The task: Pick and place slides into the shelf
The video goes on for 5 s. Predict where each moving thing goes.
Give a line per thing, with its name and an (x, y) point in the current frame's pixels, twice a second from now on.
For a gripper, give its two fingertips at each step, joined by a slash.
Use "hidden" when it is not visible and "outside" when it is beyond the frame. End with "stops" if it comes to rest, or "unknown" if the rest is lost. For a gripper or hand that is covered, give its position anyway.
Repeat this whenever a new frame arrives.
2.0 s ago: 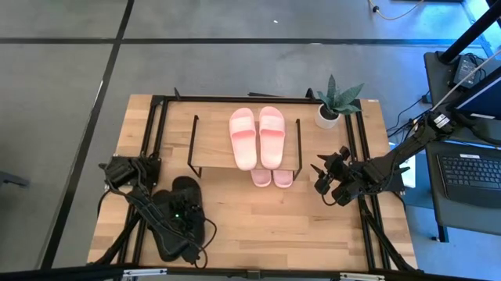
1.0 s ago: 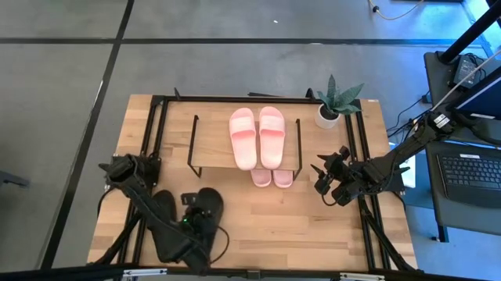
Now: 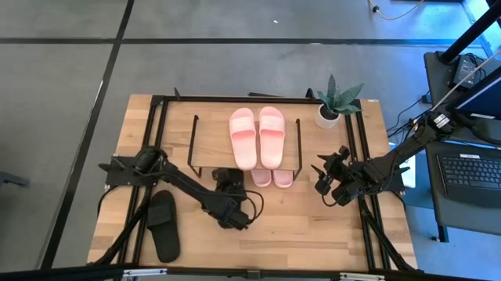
black slide sandal: (230, 195) (233, 193) (237, 190) (238, 189) (238, 190) (238, 190) (238, 190) (238, 190) (238, 190) (238, 190) (237, 185)
robot's left gripper: (232, 181)/(232, 182) (237, 180)/(237, 180) (240, 175)/(240, 175) (240, 175)/(241, 177) (238, 173)/(241, 180) (238, 174)/(242, 184) (236, 176)/(240, 189) (238, 206)/(239, 223) (243, 240)/(237, 255) (241, 236)/(237, 250) (239, 225)/(238, 239)

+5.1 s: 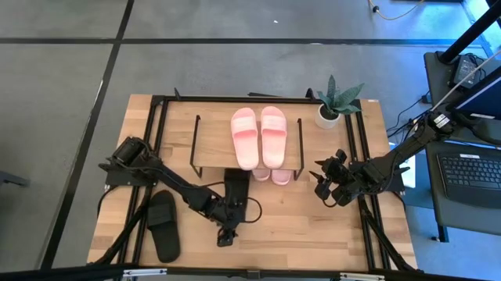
black slide sandal: (236, 184) (236, 175) (238, 160) (239, 156) stops
robot's left gripper: (239, 222)/(238, 236) (241, 209)/(241, 223) (243, 197)/(243, 210) (243, 188)/(244, 201) (242, 201)/(241, 214) (235, 210)/(233, 224) (221, 202)/(219, 218) (208, 210)/(206, 226) (203, 216)/(202, 232) (182, 211)/(187, 225) (169, 218)/(175, 231)

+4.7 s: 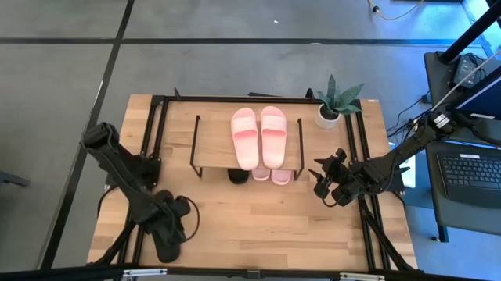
black slide sandal: (164, 226) (164, 226) (164, 226) (164, 226) (164, 225) (165, 224) (178, 226) (202, 219) (212, 204) (212, 197) (212, 190)
robot's left gripper: (174, 213)/(180, 227) (161, 215)/(168, 228) (159, 218)/(167, 230) (155, 212)/(161, 223) (158, 213)/(161, 220) (161, 215)/(161, 215) (174, 217)/(174, 217) (206, 205)/(206, 205) (215, 187)/(215, 187) (211, 180)/(211, 180) (209, 175)/(209, 175)

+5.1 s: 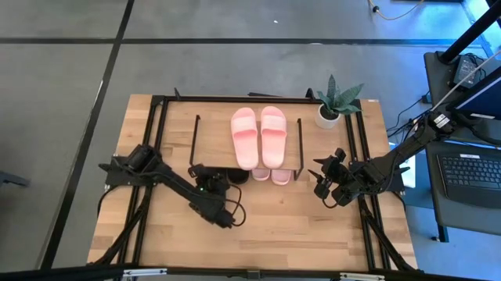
black slide sandal: (212, 189) (213, 181) (214, 173) stops
robot's left gripper: (209, 173)/(209, 173) (206, 162)/(206, 162) (208, 160)/(209, 162) (206, 159)/(209, 165) (205, 161)/(208, 167) (207, 171)/(209, 178) (220, 215)/(220, 224) (215, 215)/(215, 223) (213, 207)/(213, 215) (216, 214)/(215, 223) (214, 212)/(214, 220)

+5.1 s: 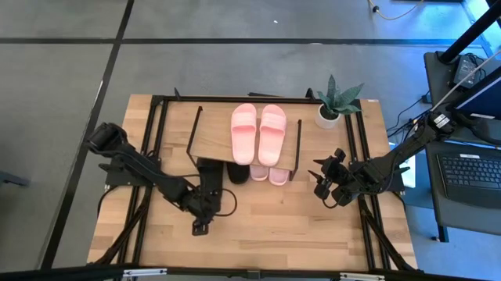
black slide sandal: (211, 173) (210, 171) (210, 162) (212, 155) stops
robot's left gripper: (214, 212)/(213, 220) (210, 202)/(210, 210) (212, 189)/(213, 196) (218, 184)/(219, 192) (218, 198)/(218, 206) (221, 190)/(220, 199) (206, 161)/(208, 170) (196, 154)/(197, 162) (190, 150)/(191, 159) (186, 146)/(186, 155) (184, 146)/(185, 155)
robot's right gripper: (308, 171)/(313, 162) (308, 171)/(313, 162) (308, 171)/(313, 162) (308, 171)/(313, 162) (308, 171)/(313, 162) (308, 171)/(313, 162) (308, 170)/(313, 161) (310, 165)/(315, 156) (311, 161)/(317, 152) (310, 159)/(314, 149) (308, 154)/(311, 143)

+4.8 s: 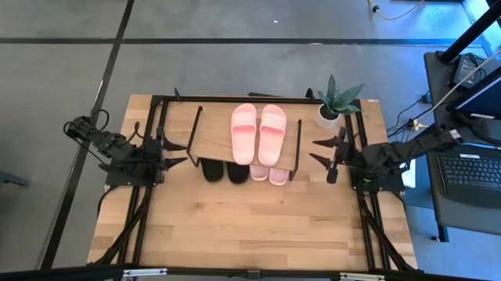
robot's left gripper: (188, 148)/(188, 157) (181, 141)/(181, 150) (189, 152)/(189, 161) (193, 160)/(192, 169) (194, 162)/(192, 170) (198, 162)/(197, 171) stops

